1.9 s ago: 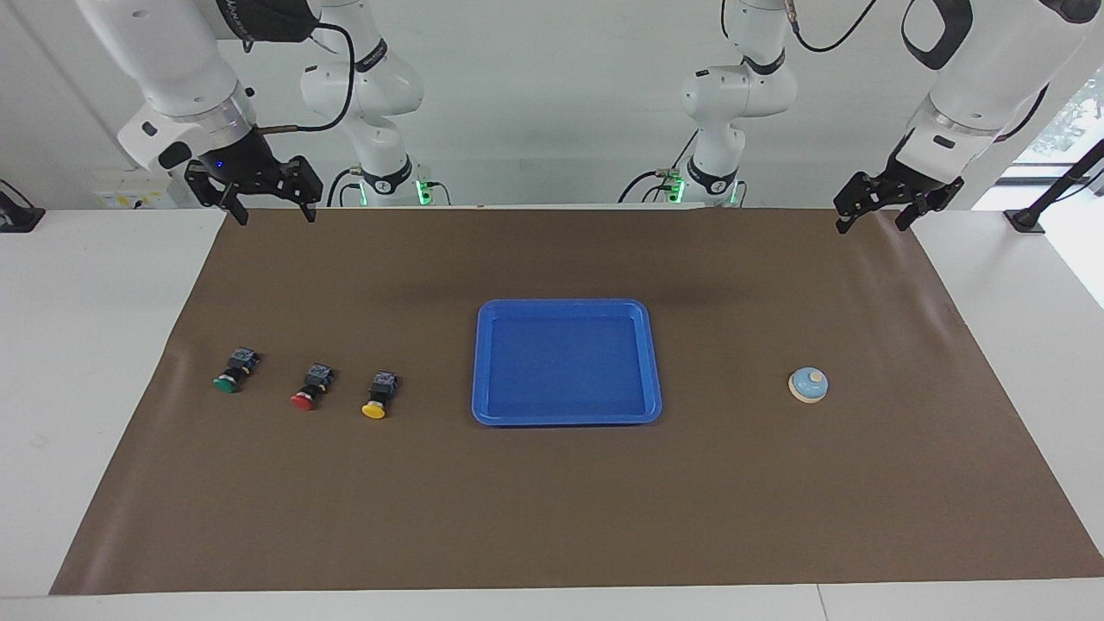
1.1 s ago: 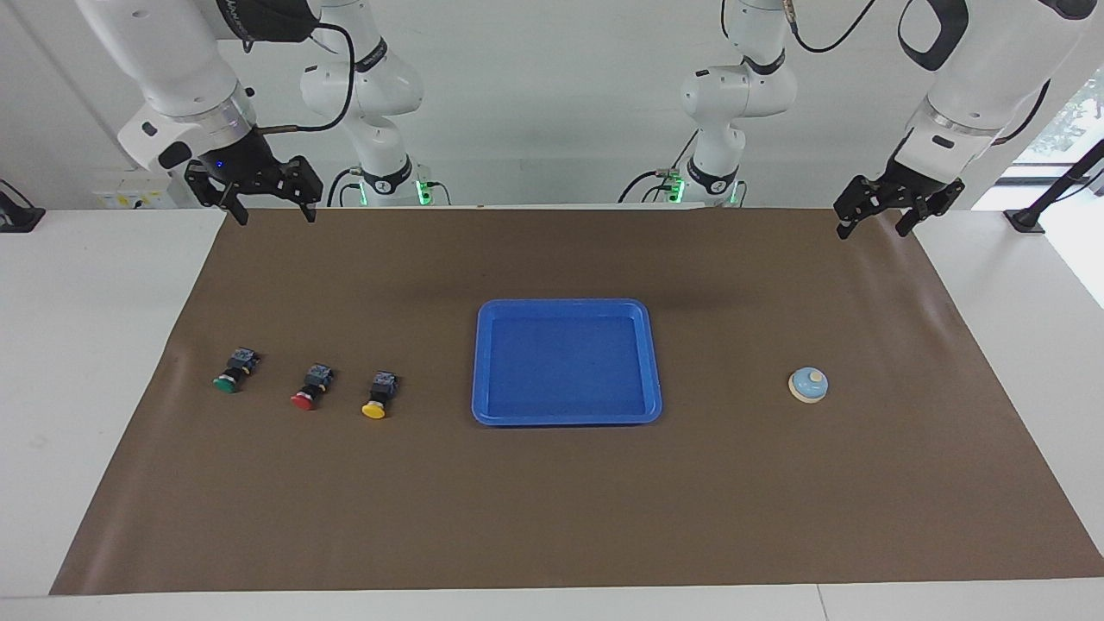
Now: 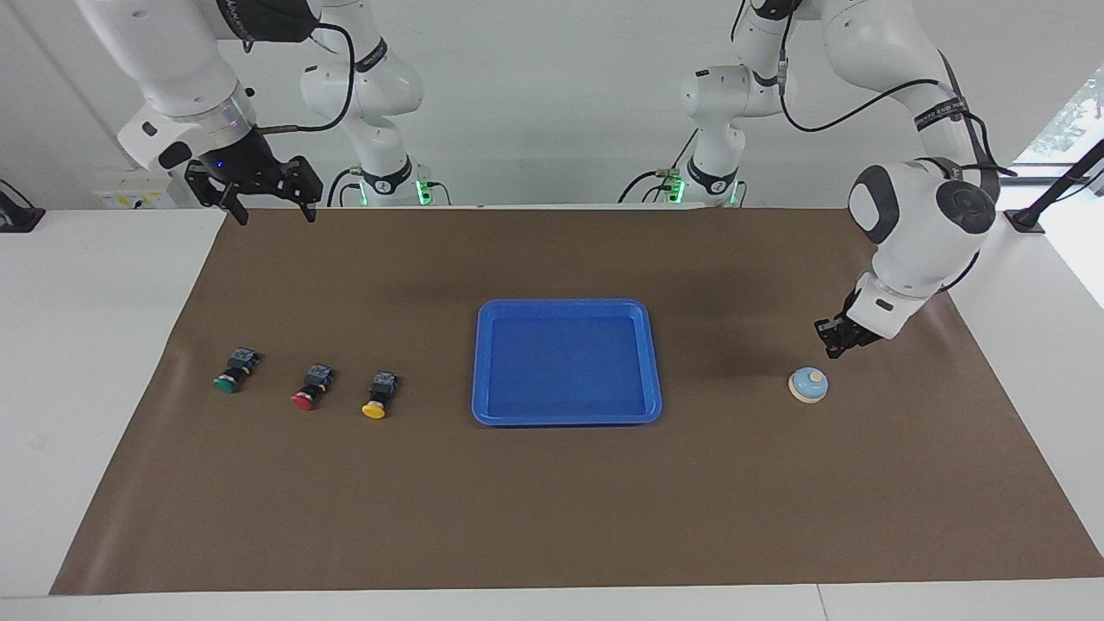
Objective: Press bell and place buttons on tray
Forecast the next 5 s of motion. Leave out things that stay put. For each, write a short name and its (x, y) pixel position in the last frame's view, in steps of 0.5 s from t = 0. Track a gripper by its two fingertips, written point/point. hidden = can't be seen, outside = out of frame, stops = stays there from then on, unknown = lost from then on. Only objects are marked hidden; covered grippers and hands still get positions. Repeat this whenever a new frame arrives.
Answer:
robot's left gripper: (835, 358)/(836, 358) (832, 373)/(832, 373) (825, 379)/(825, 379) (852, 339)/(857, 339) (857, 245)/(907, 240) (849, 237)/(903, 232) (841, 234)/(896, 231) (846, 230)/(901, 227) stops
robot's right gripper: (245, 218)/(308, 216) (245, 218)/(308, 216) (245, 218)/(308, 216) (245, 218)/(308, 216) (245, 218)/(308, 216) (246, 217)/(308, 215) (241, 217)/(303, 215) (261, 240)/(321, 239) (318, 306)/(370, 311) (350, 354)/(398, 360) (356, 384)/(403, 390)

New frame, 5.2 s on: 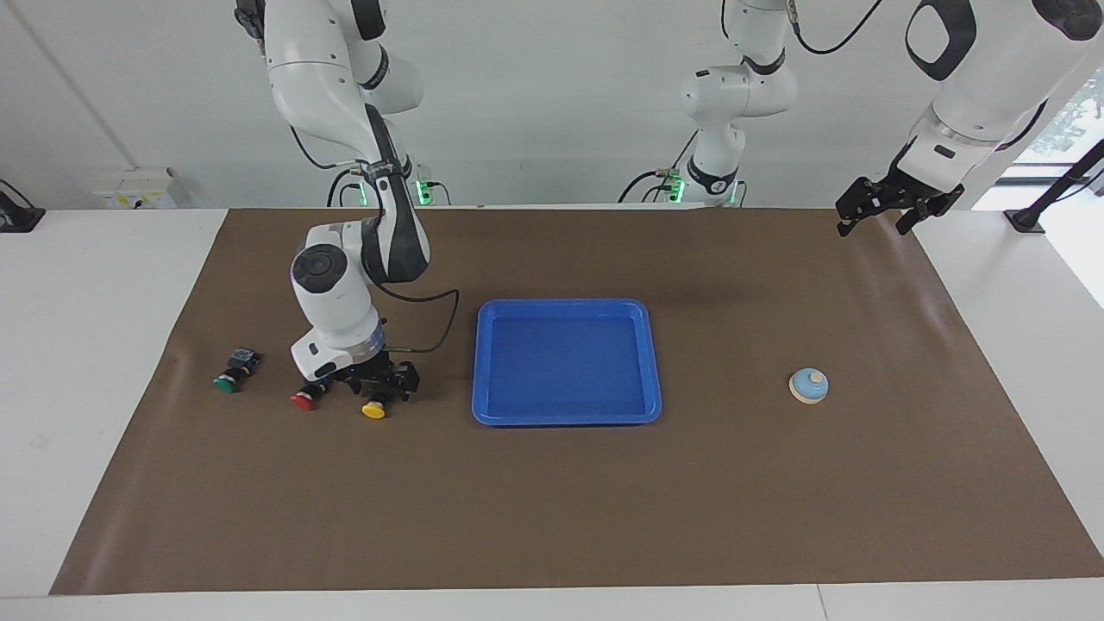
yellow push button: (380, 395) (383, 395) (388, 388) (467, 351) (514, 343) (518, 359) stops
robot's right gripper: (358, 390)/(403, 397) (374, 397)/(394, 400) (382, 382)/(403, 387) (490, 337)/(511, 343) (510, 356)/(529, 362) (505, 358)/(529, 367) (462, 341)/(503, 363) (330, 336)/(377, 354) (281, 352)/(326, 363) (293, 365)/(336, 374) (298, 377)/(341, 386)

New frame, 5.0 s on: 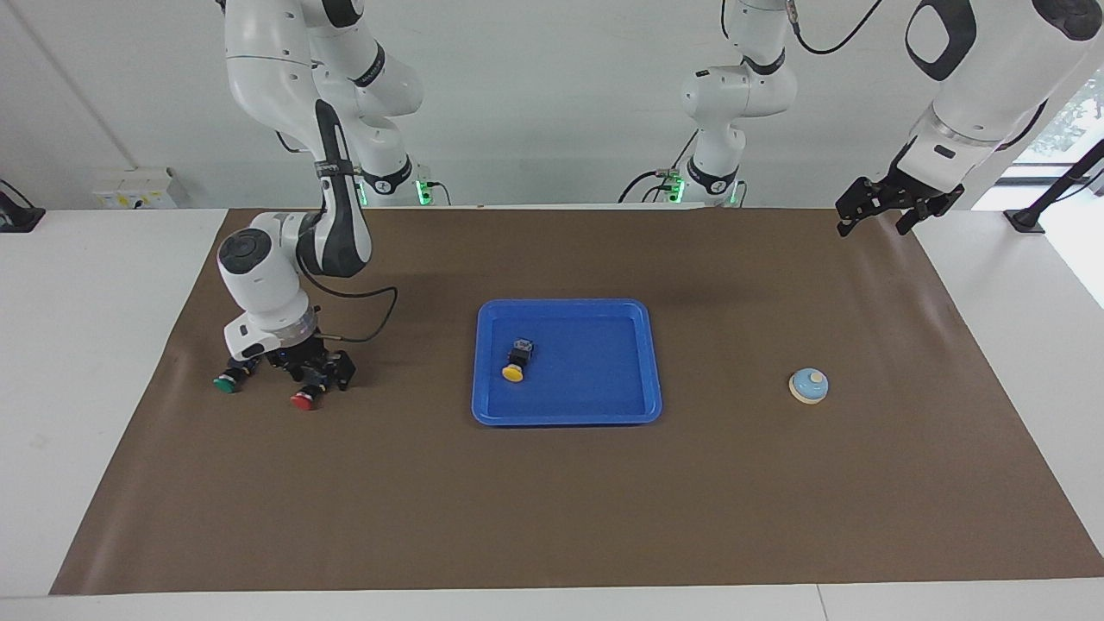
red push button: (312, 386) (312, 385) (359, 370) (441, 345) (529, 342) (563, 362) stops
robot's right gripper: (299, 378)/(341, 386) (308, 384)/(327, 388) (313, 376)/(333, 379) (416, 342)/(438, 347) (526, 334)/(547, 338) (560, 363)/(581, 366) (555, 362)/(582, 368) (498, 343)/(543, 361) (349, 331)/(399, 348) (215, 337)/(263, 349) (215, 345)/(260, 354)

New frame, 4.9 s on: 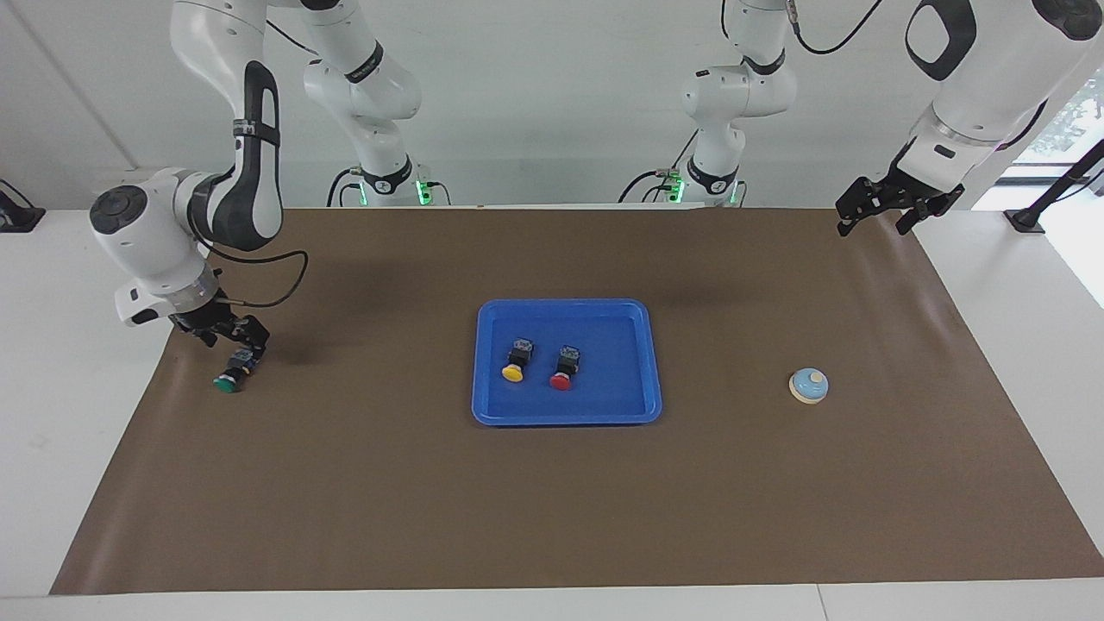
green push button: (236, 369) (236, 369) (237, 369) (246, 369) (309, 359) (457, 337) (558, 330) (592, 336) (611, 347) stops
robot's left gripper: (848, 229)/(903, 226) (848, 229)/(903, 226) (848, 229)/(903, 226) (848, 229)/(903, 226) (848, 229)/(903, 226) (848, 229)/(903, 226) (848, 229)/(903, 226) (848, 229)/(903, 226) (848, 229)/(903, 226) (848, 229)/(903, 226) (851, 247)/(886, 245)
robot's right gripper: (212, 343)/(258, 352) (220, 361)/(265, 369) (223, 369)/(264, 376) (239, 370)/(258, 374) (291, 363)/(312, 365) (459, 330)/(480, 331) (570, 338)/(591, 339) (600, 345)/(620, 345) (602, 349)/(626, 349) (569, 327)/(617, 332) (462, 332)/(515, 343)

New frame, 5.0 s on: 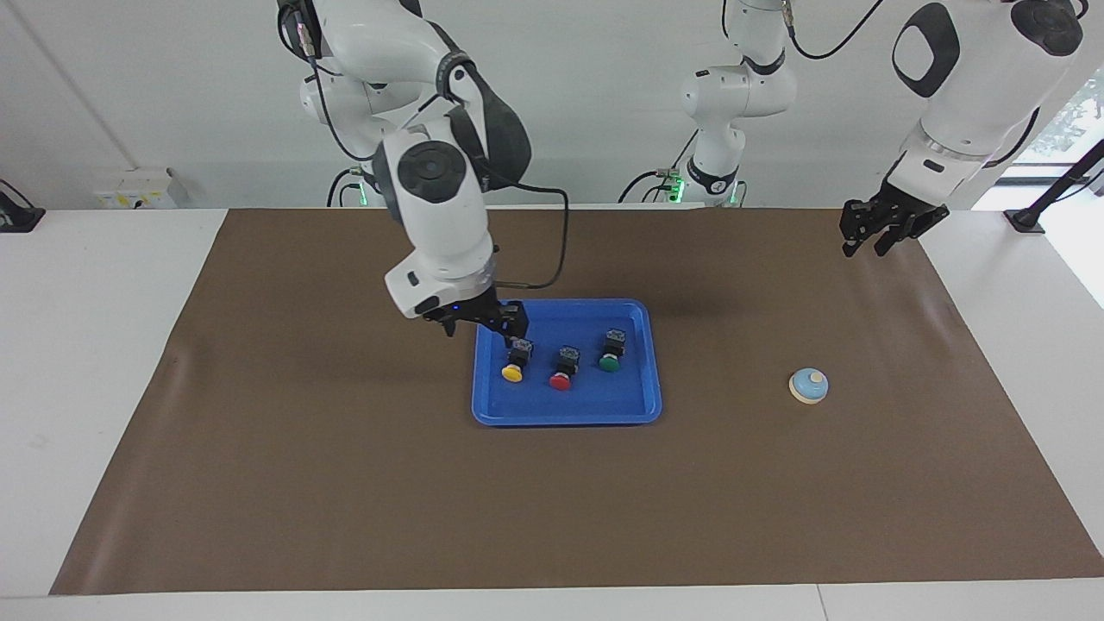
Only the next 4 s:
robot's left gripper: (852, 250)/(883, 249) (851, 320)/(851, 320) (839, 353)/(839, 352) (832, 367)/(832, 367) (831, 374)/(831, 374) (827, 375)/(827, 375) (821, 377)/(821, 377) (836, 348)/(839, 347) (857, 266)/(904, 263)
robot's right gripper: (449, 332)/(503, 342) (345, 328)/(404, 329) (247, 271)/(308, 269) (228, 202)/(289, 202) (219, 202)/(282, 205) stops

